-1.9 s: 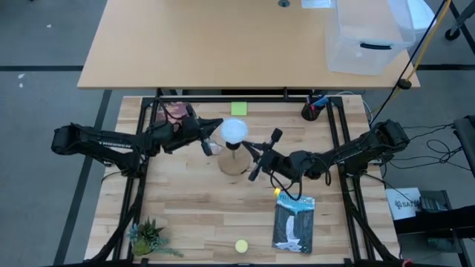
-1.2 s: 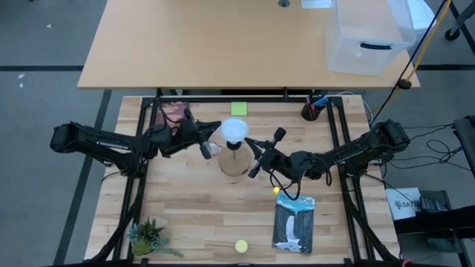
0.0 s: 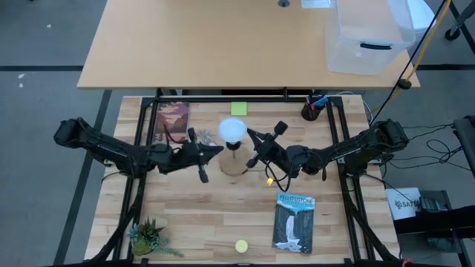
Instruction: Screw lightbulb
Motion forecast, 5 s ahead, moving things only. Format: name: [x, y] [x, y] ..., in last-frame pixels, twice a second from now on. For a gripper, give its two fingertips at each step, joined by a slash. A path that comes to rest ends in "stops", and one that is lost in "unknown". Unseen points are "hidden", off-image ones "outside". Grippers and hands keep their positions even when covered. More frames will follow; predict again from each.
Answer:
robot's left gripper: [223, 148]/[223, 148] [215, 132]/[215, 132] [217, 125]/[217, 125] [218, 127]/[218, 127] [219, 133]/[219, 133] [220, 144]/[220, 144] [217, 143]/[217, 143] [214, 125]/[214, 125] [217, 126]/[217, 126] [218, 132]/[218, 132] [218, 139]/[218, 139]
robot's right gripper: [247, 130]/[247, 130] [246, 140]/[246, 140] [244, 145]/[244, 145] [245, 136]/[245, 136] [245, 131]/[245, 131] [245, 128]/[245, 128] [249, 127]/[249, 127] [244, 142]/[244, 142] [246, 134]/[246, 134] [246, 128]/[246, 128] [246, 124]/[246, 124]

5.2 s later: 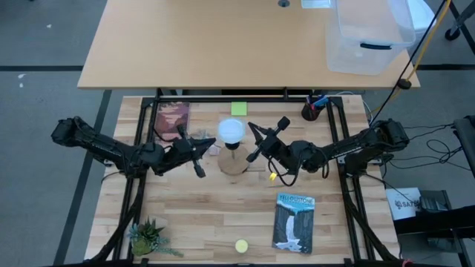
robot's left gripper: [216, 140]/[216, 140] [209, 128]/[209, 128] [213, 126]/[213, 126] [216, 128]/[216, 128] [219, 134]/[219, 134] [220, 142]/[220, 142] [216, 136]/[216, 136] [215, 134]/[215, 134] [214, 134]/[214, 134] [214, 146]/[214, 146] [213, 155]/[213, 155]
robot's right gripper: [249, 123]/[249, 123] [245, 141]/[245, 141] [245, 135]/[245, 135] [244, 134]/[244, 133] [246, 128]/[246, 128] [246, 131]/[246, 131] [243, 150]/[245, 146] [231, 144]/[239, 134] [232, 149]/[239, 139] [236, 153]/[244, 142] [240, 151]/[249, 141]

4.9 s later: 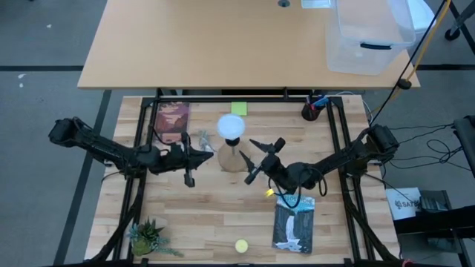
robot's left gripper: [213, 156]/[213, 156] [213, 153]/[213, 153] [210, 136]/[210, 136] [216, 131]/[216, 131] [218, 131]/[218, 131] [220, 138]/[220, 138] [219, 141]/[219, 141] [225, 147]/[228, 153] [231, 143]/[235, 151] [238, 146]/[240, 149] [239, 148]/[240, 149]
robot's right gripper: [240, 151]/[249, 141] [239, 142]/[248, 133] [231, 140]/[239, 130] [228, 138]/[236, 129] [227, 135]/[232, 126] [226, 136]/[230, 128] [225, 137]/[231, 126] [225, 134]/[231, 124] stops

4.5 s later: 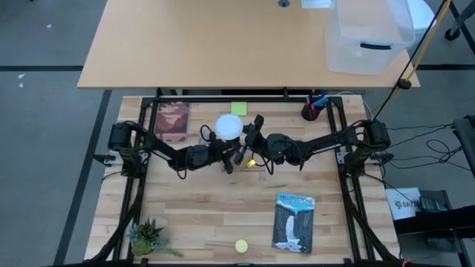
robot's left gripper: [238, 146]/[240, 149] [239, 147]/[240, 149] [239, 152]/[240, 153] [238, 154]/[240, 159] [234, 148]/[236, 155] [229, 150]/[231, 156] [214, 140]/[217, 147] [213, 129]/[216, 136] [215, 126]/[218, 133] [218, 130]/[220, 138] [217, 130]/[220, 137]
robot's right gripper: [225, 133]/[230, 125] [226, 133]/[231, 124] [227, 135]/[230, 125] [230, 136]/[234, 123] [232, 138]/[236, 124] [231, 143]/[235, 129] [239, 144]/[243, 130] [243, 149]/[248, 138] [245, 140]/[245, 140] [245, 136]/[245, 136] [249, 133]/[249, 133]

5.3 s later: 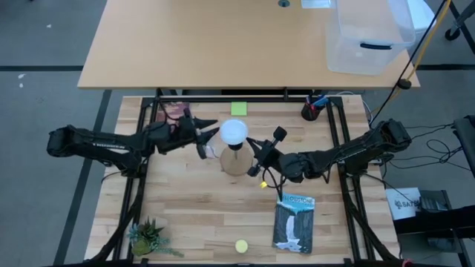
robot's left gripper: [217, 122]/[220, 129] [220, 126]/[220, 128] [221, 134]/[222, 136] [224, 145]/[224, 146] [218, 138]/[218, 139] [220, 132]/[221, 133] [220, 132]/[221, 133] [220, 132]/[221, 133] [223, 138]/[223, 140] [225, 150]/[225, 152] [233, 148]/[234, 150]
robot's right gripper: [247, 138]/[247, 138] [248, 135]/[248, 135] [249, 129]/[249, 129] [255, 123]/[255, 123] [250, 148]/[250, 148] [239, 153]/[240, 152] [234, 149]/[242, 138] [230, 141]/[236, 131] [230, 138]/[235, 130] stops

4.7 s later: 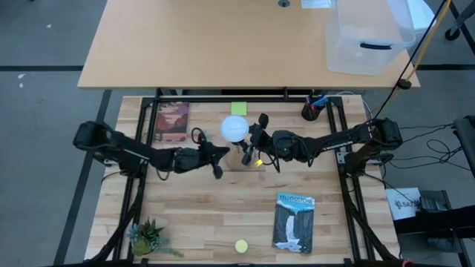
white lightbulb: [235, 129] [235, 128] [235, 128] [234, 128] [231, 131] [231, 131] [237, 129] [252, 126] [258, 132] [264, 138] [266, 146]
lamp socket with round wooden base: [237, 153] [238, 152] [238, 152] [239, 152] [239, 154] [240, 156] [240, 157] [240, 158] [238, 160] stops
robot's left gripper: [227, 149]/[228, 150] [234, 146]/[237, 152] [240, 141]/[243, 148] [241, 144]/[242, 146] [243, 151]/[243, 153] [243, 153]/[243, 155] [243, 153]/[243, 157] [241, 150]/[242, 158] [237, 150]/[238, 159] stops
robot's right gripper: [231, 136]/[235, 128] [231, 135]/[235, 127] [231, 135]/[235, 127] [231, 135]/[235, 127] [231, 140]/[233, 132] [231, 140]/[234, 131] [234, 137]/[237, 128] [254, 130]/[259, 121] [264, 132]/[269, 125] [267, 146]/[272, 139] [268, 156]/[273, 150]

